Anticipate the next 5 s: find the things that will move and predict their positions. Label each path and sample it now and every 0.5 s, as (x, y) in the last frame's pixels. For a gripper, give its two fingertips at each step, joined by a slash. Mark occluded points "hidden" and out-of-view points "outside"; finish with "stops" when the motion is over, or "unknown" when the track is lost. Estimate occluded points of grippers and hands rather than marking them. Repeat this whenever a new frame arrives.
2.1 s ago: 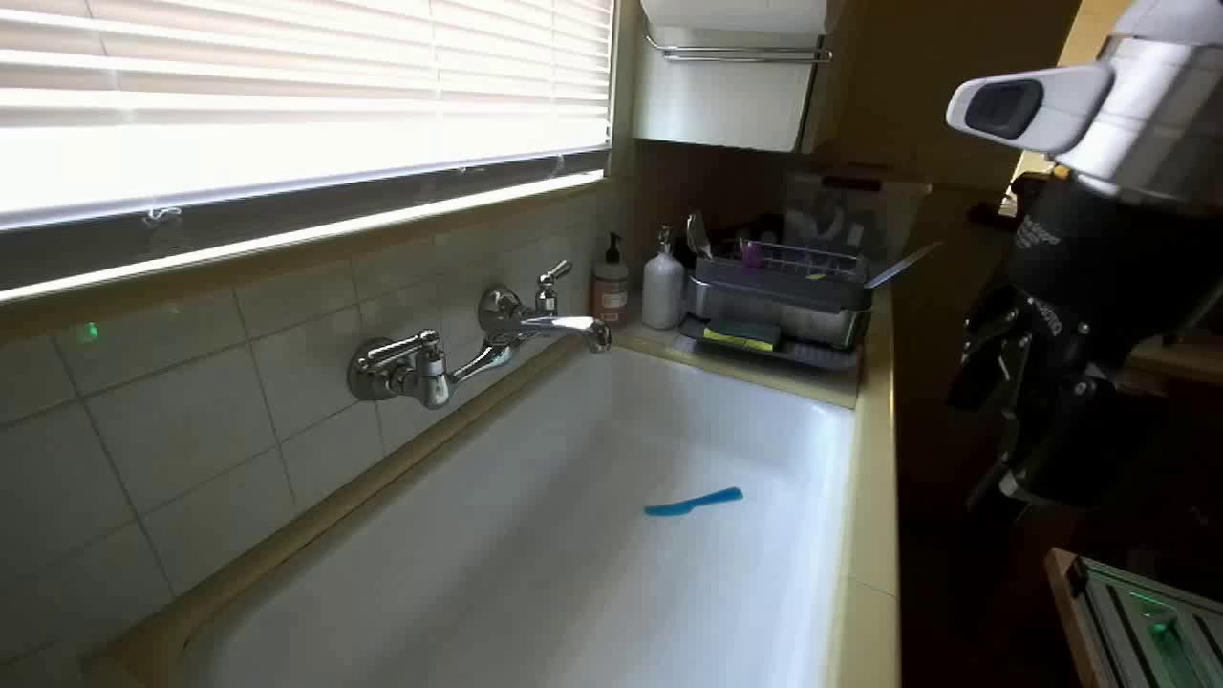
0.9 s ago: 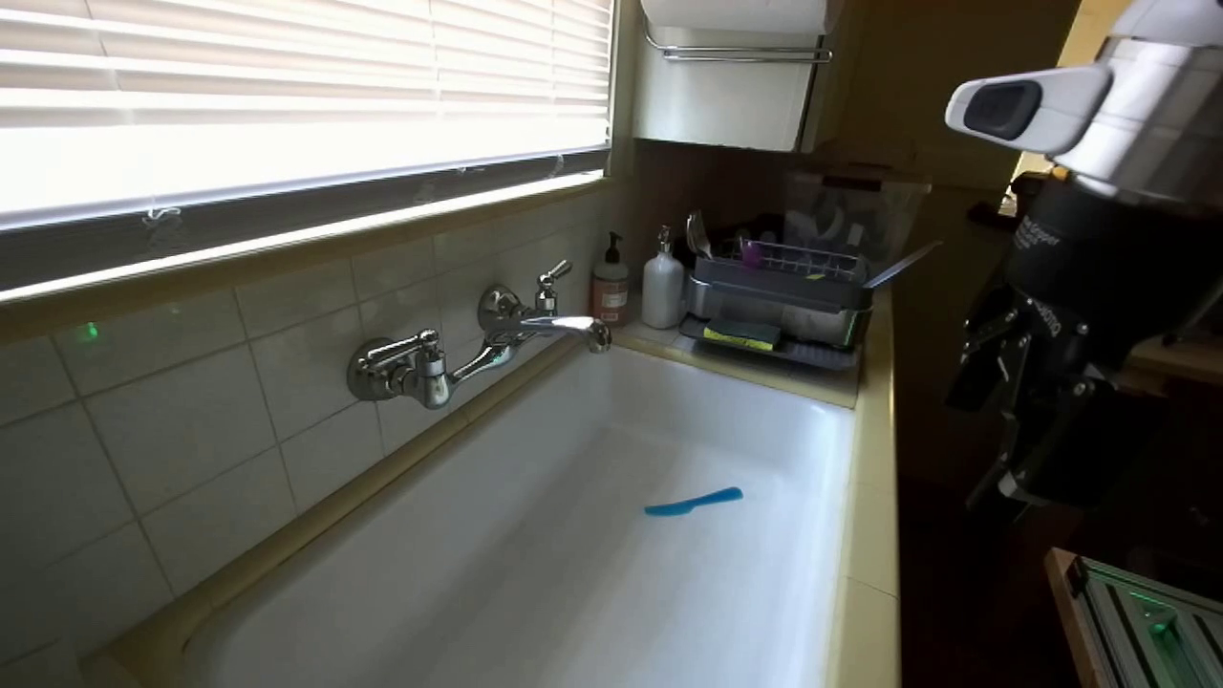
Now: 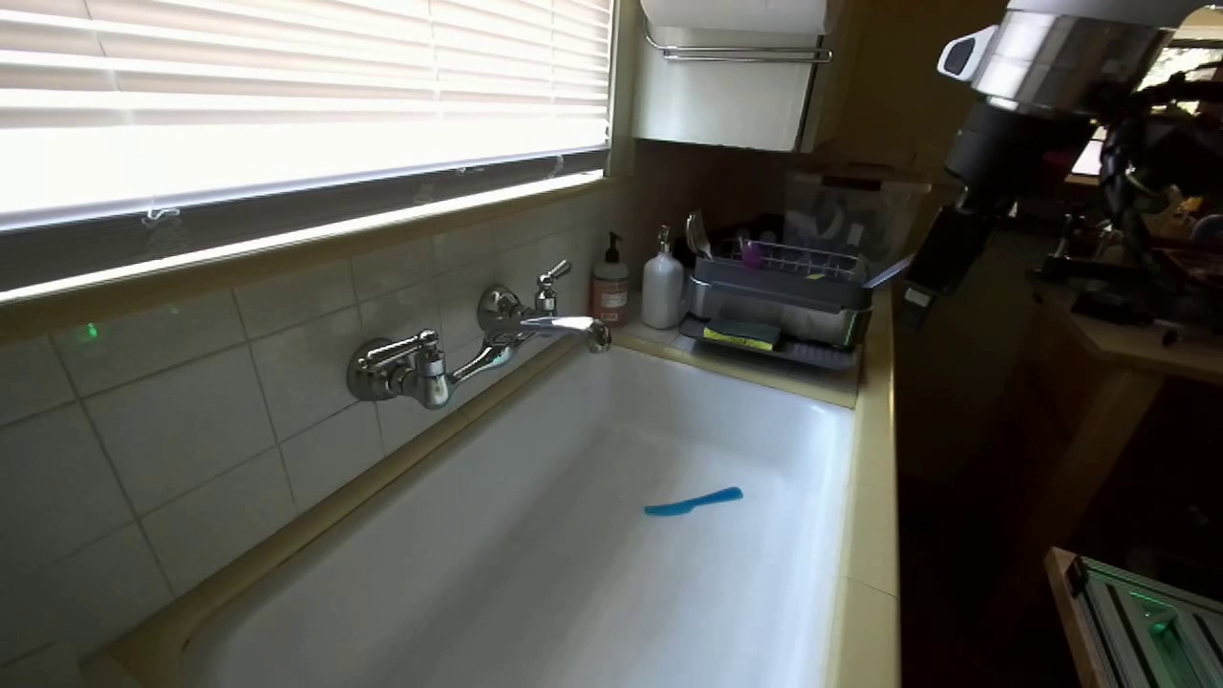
gripper: (938, 291)/(906, 325) (943, 243)/(906, 265) (949, 230)/(910, 248) (949, 230)/(910, 247) (946, 205)/(897, 212) (927, 188)/(882, 195) (915, 179)/(882, 189) (902, 181)/(878, 190) (900, 182)/(876, 191) (897, 184)/(872, 193) (884, 193)/(860, 201)

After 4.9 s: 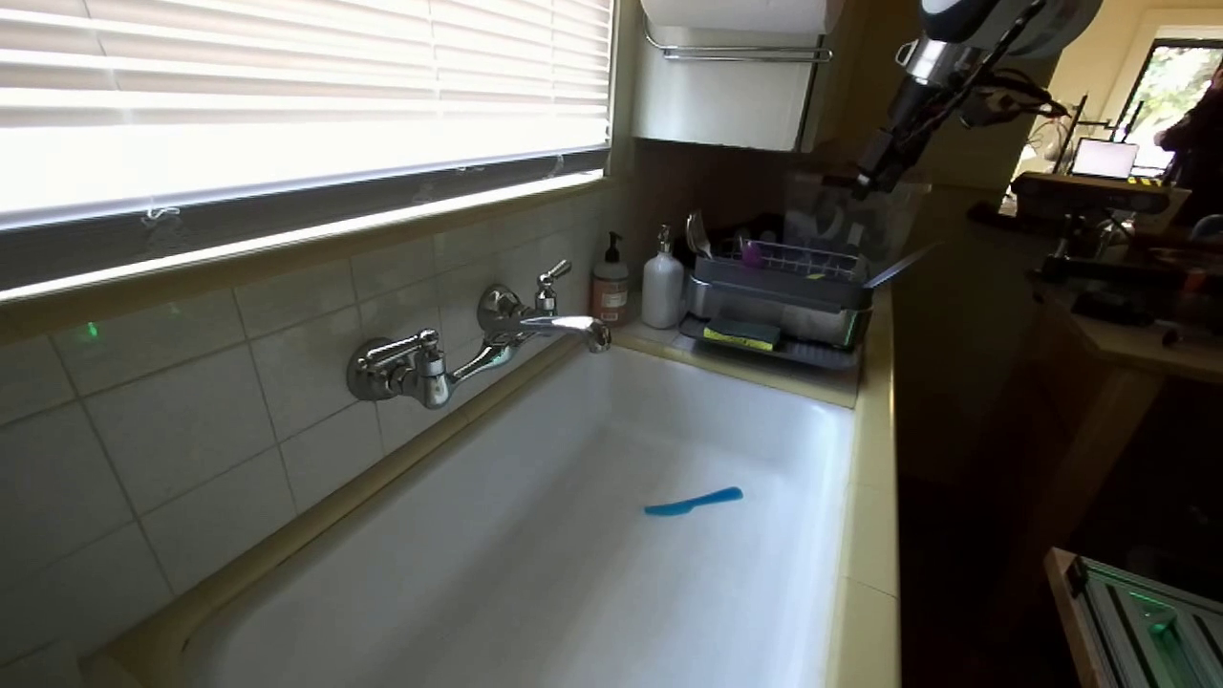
gripper: (885, 192)/(861, 200) (884, 196)/(866, 204) (875, 206)/(864, 211) (856, 219)/(846, 224) (848, 223)/(837, 229) (845, 231)/(834, 236) (842, 250)/(833, 252) (839, 259)/(832, 259) (830, 267)/(825, 268) (825, 275)/(822, 275) (828, 283)/(825, 281)

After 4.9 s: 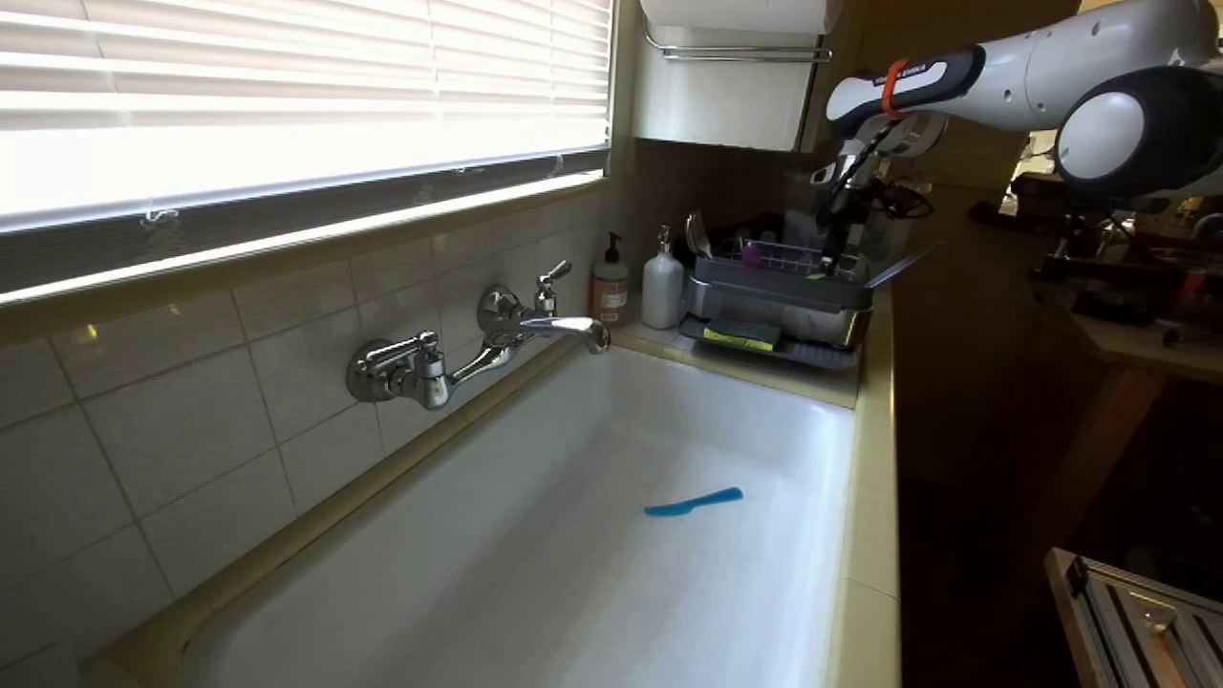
purple plastic cup: hidden hidden hidden (833, 278) (835, 268) (833, 250) (835, 237) (843, 233) stops
gripper: (827, 282)/(825, 281) (828, 290)/(827, 289) (832, 286)/(831, 285) (839, 278)/(839, 278) (840, 263)/(839, 263) (838, 231)/(838, 231) (839, 224)/(838, 225) (849, 224)/(848, 225) (860, 222)/(860, 222) stops

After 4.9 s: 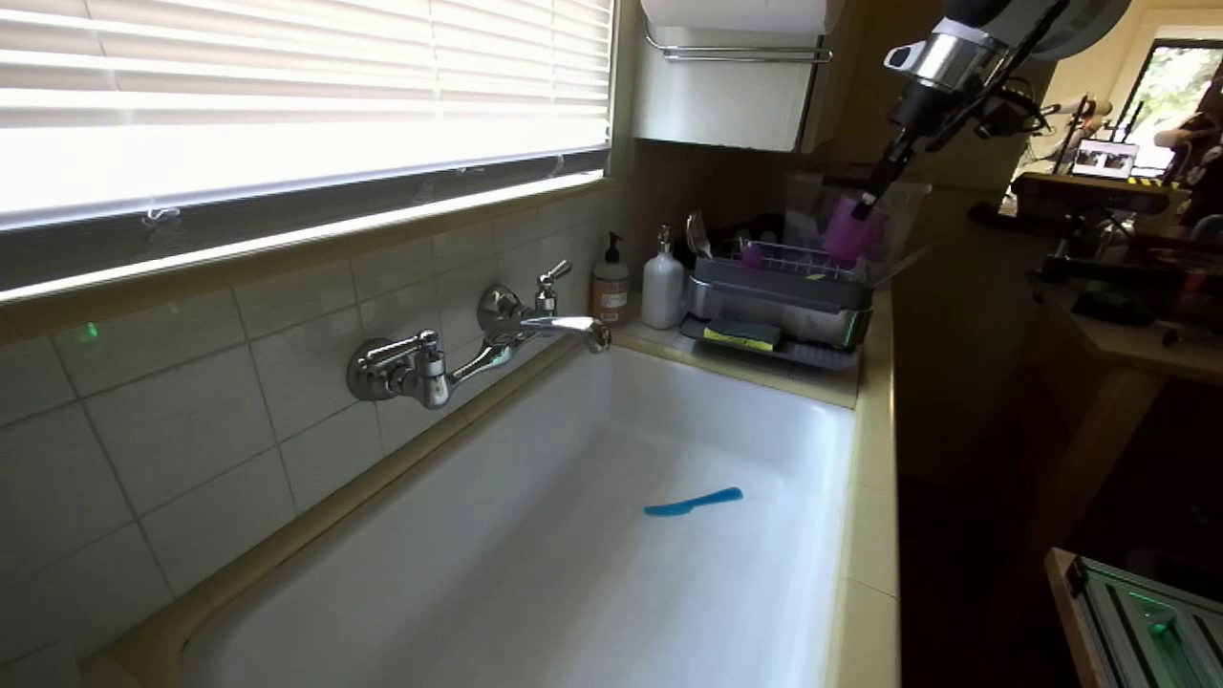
purple plastic cup: (852, 229) (832, 241) (793, 266) (754, 298) (737, 320) (736, 321) (713, 333) (684, 358) (666, 388) (649, 420) (625, 439)
gripper: (860, 219)/(860, 219) (841, 229)/(840, 230) (801, 256)/(801, 257) (759, 294)/(759, 295) (745, 314)/(745, 315) (745, 314)/(745, 315) (723, 326)/(724, 327) (692, 353)/(693, 355) (676, 387)/(677, 388) (661, 419)/(662, 420) (638, 443)/(640, 445)

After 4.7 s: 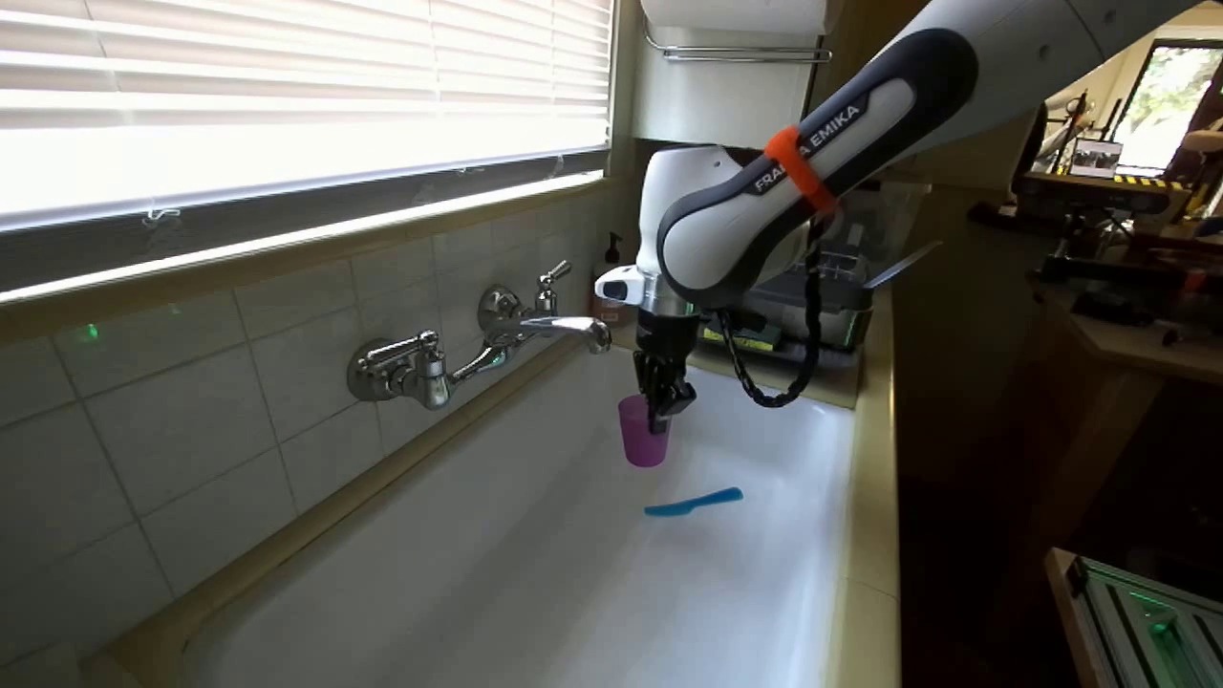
purple plastic cup: (644, 430) (615, 443) (594, 455) (589, 463) (589, 467) (590, 470) (590, 472) (607, 467) stops
gripper: (656, 429)/(657, 431) (626, 447)/(627, 449) (603, 461)/(604, 463) (600, 466)/(601, 467) (601, 471)/(602, 472) (601, 474)/(602, 475) (601, 476)/(602, 477) (610, 469)/(611, 471) (632, 464)/(633, 465) (627, 466)/(627, 467) (621, 471)/(622, 475)

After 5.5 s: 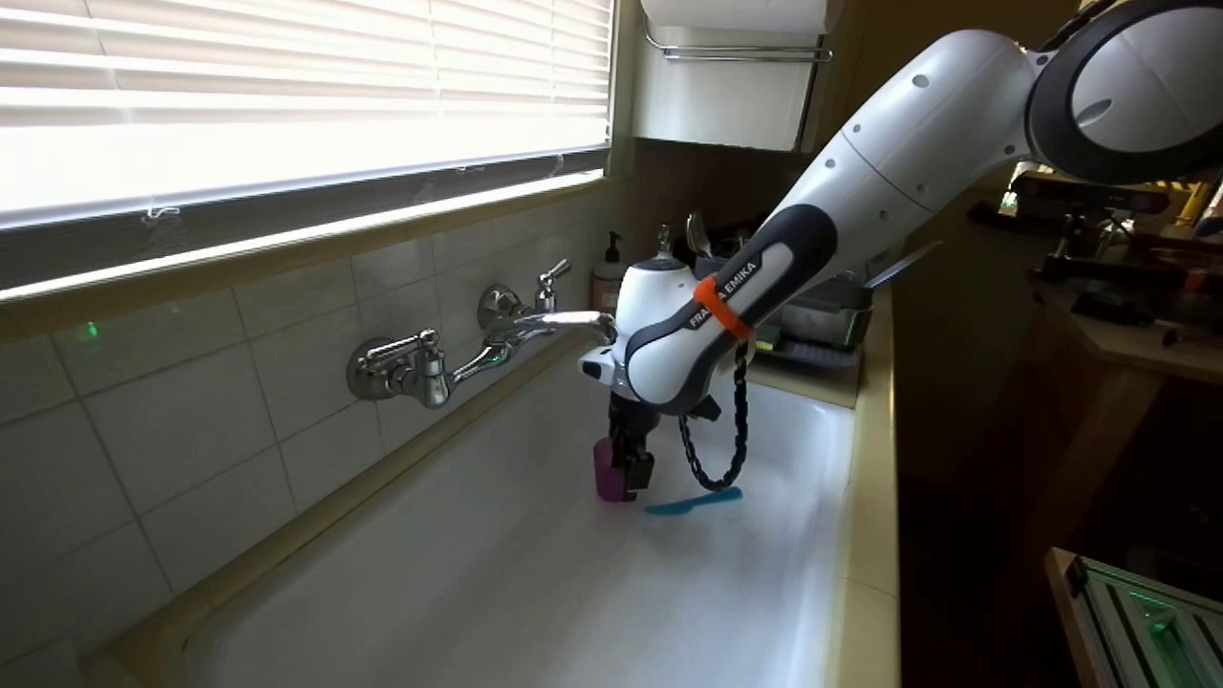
gripper: (618, 471)/(629, 499) (602, 444)/(616, 483) (604, 433)/(618, 471) (636, 419)/(652, 453) (665, 404)/(682, 436) (673, 378)/(683, 412) (677, 364)/(685, 399) (664, 358)/(662, 388) (651, 340)/(632, 365) (630, 321)/(598, 340) (621, 326)/(584, 344)

